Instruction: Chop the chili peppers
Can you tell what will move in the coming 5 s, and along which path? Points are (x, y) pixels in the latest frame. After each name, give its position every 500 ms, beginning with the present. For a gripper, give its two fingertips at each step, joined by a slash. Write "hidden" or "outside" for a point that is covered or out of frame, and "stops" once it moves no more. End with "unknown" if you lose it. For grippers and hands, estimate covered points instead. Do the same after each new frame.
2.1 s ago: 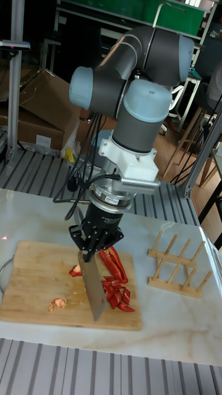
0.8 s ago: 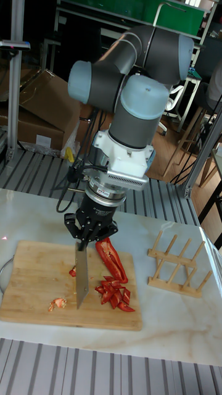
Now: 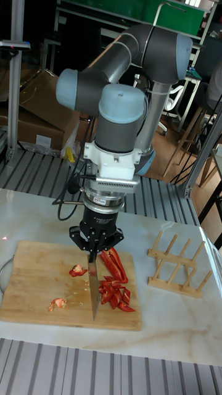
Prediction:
steel cleaver: (93, 275) (92, 281) (91, 285) (86, 285) (81, 286) (75, 288) (69, 290) (63, 291) (58, 292) (53, 293) (48, 292)
red pepper top piece: (78, 271) (78, 271) (77, 271) (73, 270) (68, 271) (62, 272) (56, 274) (51, 275) (45, 276) (40, 277) (35, 276)
pale pepper seed core: (58, 304) (58, 304) (58, 304) (58, 304) (58, 304) (58, 304) (56, 304) (51, 304) (47, 304) (42, 305) (37, 305)
black two-finger gripper: (90, 261)/(93, 262) (89, 268)/(91, 268) (87, 272)/(90, 272) (82, 272)/(85, 272) (77, 273)/(79, 273) (70, 274)/(73, 275) (65, 276)/(68, 276) (60, 277)/(62, 277) (54, 278)/(57, 278) (50, 278)/(52, 279) (45, 278)/(48, 278)

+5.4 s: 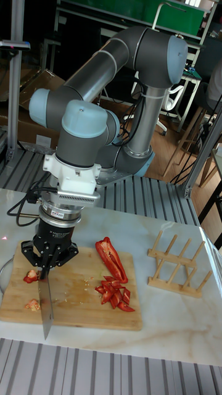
steel cleaver: (45, 292) (45, 291) (46, 290) (48, 290) (53, 291) (58, 291) (52, 282) (42, 270) (33, 266) (26, 263) (26, 263)
pale pepper seed core: (33, 305) (31, 305) (29, 305) stops
black two-finger gripper: (42, 278)/(44, 278) (42, 277)/(45, 277) (42, 275)/(45, 276) (43, 276)/(46, 276) (47, 278)/(49, 278) (50, 280)/(53, 280) (44, 270)/(47, 271) (36, 258)/(38, 259) (33, 254)/(36, 255) (31, 251)/(34, 252) (33, 251)/(35, 253)

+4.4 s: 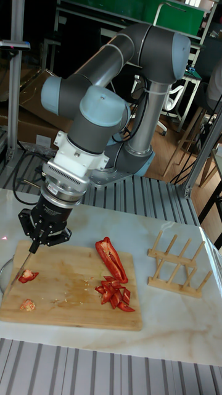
steel cleaver: (26, 263) (26, 263) (25, 265) (25, 268) (25, 275) (24, 288) (22, 285) (37, 280) (63, 274) (75, 272) (88, 270)
red pepper top piece: (28, 276) (28, 276) (28, 277) (28, 279) (28, 286) (27, 300) stops
pale pepper seed core: (28, 305) (28, 305) (28, 305) (28, 305) (28, 306) (28, 310) stops
black two-finger gripper: (31, 251)/(34, 252) (32, 251)/(35, 253) (33, 253)/(36, 255) (33, 257)/(36, 258) (32, 263)/(35, 265) (31, 277)/(34, 279) (29, 274)/(32, 276) (41, 268)/(44, 270) (63, 261)/(66, 261) (73, 258)/(76, 259) (83, 258)/(86, 258)

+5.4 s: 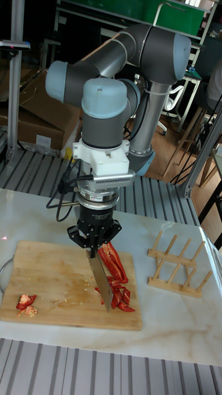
steel cleaver: (97, 269) (97, 272) (96, 276) (96, 279) (96, 283) (95, 285) (95, 285) (94, 284) (94, 284) (93, 284) (92, 285)
black two-finger gripper: (92, 257)/(94, 257) (92, 260)/(94, 260) (92, 264)/(94, 264) (92, 267)/(94, 267) (92, 271)/(95, 271) (92, 272)/(95, 272) (92, 272)/(94, 272) (91, 272)/(94, 272) (90, 272)/(93, 272) (89, 272)/(92, 272) (88, 273)/(91, 273)

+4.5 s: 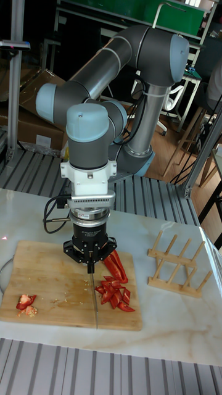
steel cleaver: (93, 284) (92, 285) (90, 285) (88, 285) (86, 286) (83, 286) (82, 286) (80, 287) (79, 287) (78, 287) (76, 287)
black two-finger gripper: (89, 272)/(92, 272) (88, 273)/(91, 273) (87, 273)/(89, 273) (84, 273)/(87, 273) (82, 273)/(85, 273) (80, 273)/(83, 273) (78, 273)/(81, 273) (77, 274)/(79, 274) (75, 274)/(78, 274) (74, 274)/(76, 274) (72, 274)/(75, 274)

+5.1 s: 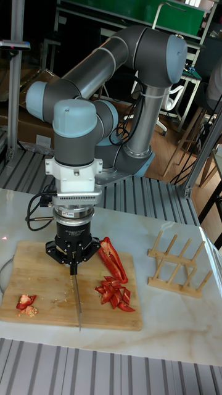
steel cleaver: (76, 287) (74, 287) (72, 287) (70, 287) (69, 288) (67, 288) (63, 289) (60, 289) (60, 289) stops
black two-finger gripper: (72, 274)/(75, 274) (70, 274)/(73, 274) (68, 274)/(71, 274) (66, 274)/(69, 274) (65, 275)/(67, 275) (63, 275)/(66, 275) (59, 275)/(62, 275) (55, 276)/(58, 276) (56, 276)/(59, 277) stops

